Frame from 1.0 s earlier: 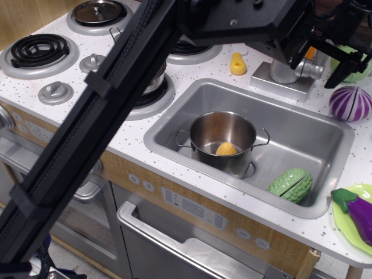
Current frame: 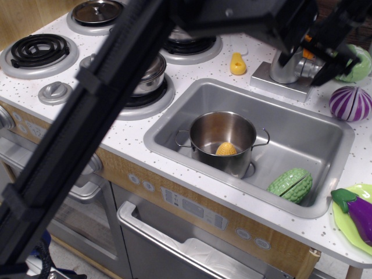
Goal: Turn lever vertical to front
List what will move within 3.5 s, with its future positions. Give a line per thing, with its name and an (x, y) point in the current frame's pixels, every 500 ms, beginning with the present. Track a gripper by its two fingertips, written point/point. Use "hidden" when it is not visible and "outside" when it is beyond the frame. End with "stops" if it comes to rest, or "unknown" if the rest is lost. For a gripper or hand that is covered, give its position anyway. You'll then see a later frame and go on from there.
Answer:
silver faucet lever: (321, 56) (321, 56) (321, 56) (321, 57) (319, 62) (314, 75) (312, 80) (312, 80)
black robot gripper: (280, 65)/(313, 85) (295, 51)/(329, 70) (310, 36)/(346, 55) (313, 41)/(337, 54) (310, 54)/(331, 62) (299, 82)/(321, 88) (296, 91)/(319, 97) (288, 74)/(325, 90)

